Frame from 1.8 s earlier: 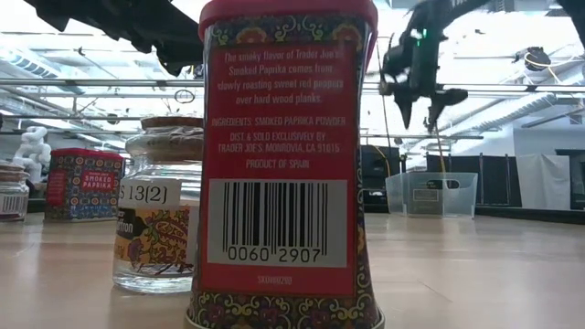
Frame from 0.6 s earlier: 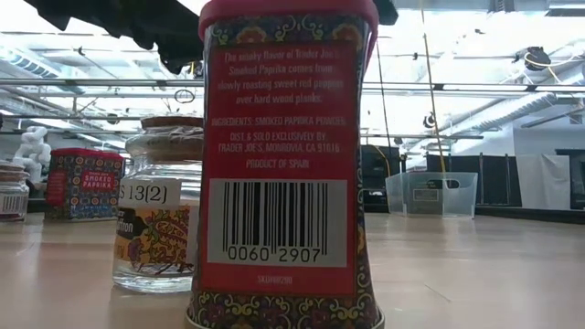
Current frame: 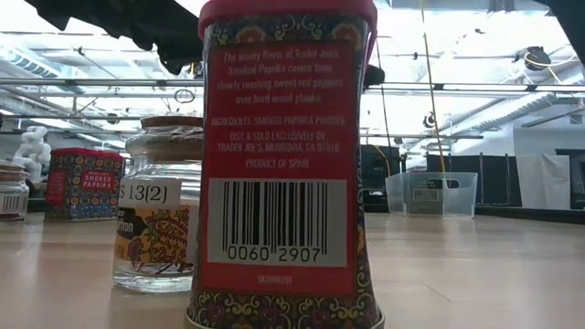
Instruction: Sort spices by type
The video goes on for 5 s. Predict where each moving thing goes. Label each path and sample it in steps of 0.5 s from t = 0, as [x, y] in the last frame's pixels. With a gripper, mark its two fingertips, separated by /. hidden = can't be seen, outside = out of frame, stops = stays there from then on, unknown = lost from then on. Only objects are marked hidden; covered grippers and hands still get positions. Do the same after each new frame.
robot's right gripper: [312, 121]/[332, 124] [306, 136]/[326, 138] [288, 130]/[307, 134] [305, 137]/[332, 141] [304, 138]/[344, 143] [312, 156]/[352, 159] [310, 156]/[352, 160] [312, 172]/[355, 176] [315, 176]/[350, 179] [319, 172]/[345, 175] [304, 119]/[325, 125]

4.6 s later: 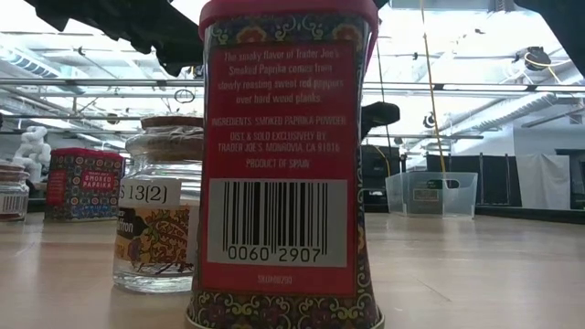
robot's right gripper: [316, 165]/[342, 169] [298, 105]/[318, 113] [301, 102]/[308, 106] [296, 136]/[297, 134] [299, 151]/[296, 146] [300, 152]/[297, 148] [305, 170]/[300, 165] [303, 172]/[299, 168] [303, 173]/[298, 167] [303, 169]/[299, 163] [291, 166]/[291, 166]

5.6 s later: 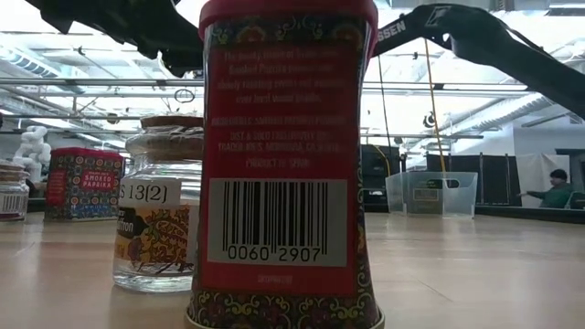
robot's left gripper: [225, 64]/[216, 49] [225, 65]/[216, 49] [225, 64]/[216, 49] [225, 65]/[216, 49] [225, 65]/[216, 50] [224, 65]/[216, 50] [225, 65]/[216, 50] [225, 65]/[216, 50] [225, 65]/[216, 50] [223, 69]/[214, 54] [218, 74]/[208, 56]
robot's right gripper: [288, 174]/[288, 174] [303, 179]/[303, 179] [305, 177]/[305, 177] [311, 173]/[311, 173] [317, 184]/[317, 184] [317, 187]/[317, 187] [322, 193]/[322, 193] [330, 196]/[330, 196] [329, 182]/[329, 182] [345, 166]/[345, 166] [365, 185]/[365, 185]

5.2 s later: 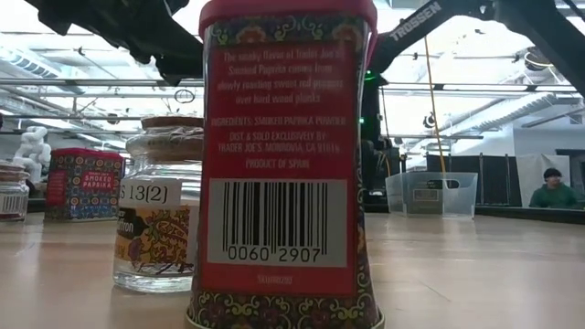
robot's left gripper: [218, 73]/[208, 55] [219, 72]/[210, 54] [219, 72]/[210, 54] [219, 72]/[210, 54] [220, 70]/[210, 52] [226, 57]/[216, 38] [226, 59]/[216, 40] [226, 60]/[217, 42] [226, 66]/[222, 47] [194, 36]/[184, 2] [111, 99]/[121, 86]
robot's right gripper: [369, 189]/[369, 189] [355, 192]/[355, 192] [352, 189]/[352, 189] [360, 127]/[360, 127] [395, 42]/[395, 42] outside outside outside outside outside outside

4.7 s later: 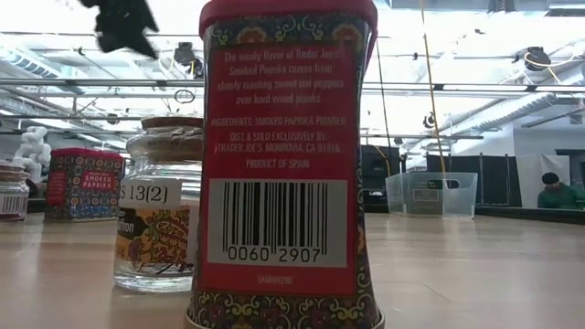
red patterned smoked paprika tin: [85, 185] [85, 185] [85, 185] [85, 185] [85, 185] [85, 185] [84, 185] [82, 184] [89, 184] [93, 184] [107, 172]
robot's left gripper: [157, 60]/[158, 35] [115, 104]/[127, 94] [103, 132]/[115, 128] [110, 138]/[118, 136] [115, 137]/[124, 136] [112, 137]/[125, 136] [98, 137]/[118, 134] [77, 160]/[95, 163] [88, 163]/[104, 164] [96, 168]/[106, 167] [105, 164]/[107, 162]
robot's right gripper: outside [311, 12]/[269, 14] [326, 63]/[291, 68] [324, 66]/[290, 71] [324, 66]/[290, 71] [328, 69]/[294, 74] [330, 70]/[295, 75] [330, 71]/[295, 75] [329, 70]/[294, 74] [327, 71]/[293, 75] [317, 79]/[288, 82]

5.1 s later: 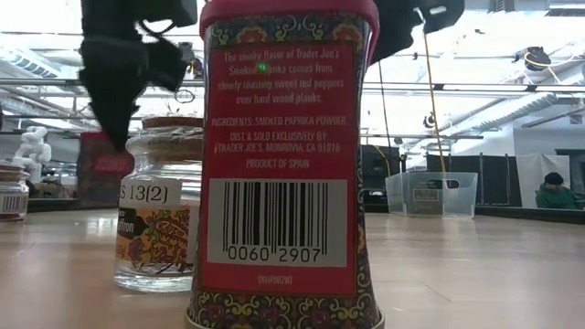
red patterned smoked paprika tin: [110, 169] [222, 115] hidden hidden hidden hidden hidden hidden hidden hidden hidden
robot's left gripper: [118, 155]/[119, 150] [211, 103]/[214, 93] [254, 120]/[256, 116] [301, 117]/[303, 116] [314, 147]/[315, 150] [313, 162]/[315, 165] [314, 168]/[316, 172] [314, 168]/[316, 172] [315, 165]/[316, 173] [307, 153]/[306, 161] [291, 163]/[290, 169]
robot's right gripper: [319, 84]/[290, 87] [309, 142]/[298, 138] [324, 122]/[327, 120] [346, 128]/[350, 127] [349, 134]/[356, 133] [347, 143]/[355, 141] stops

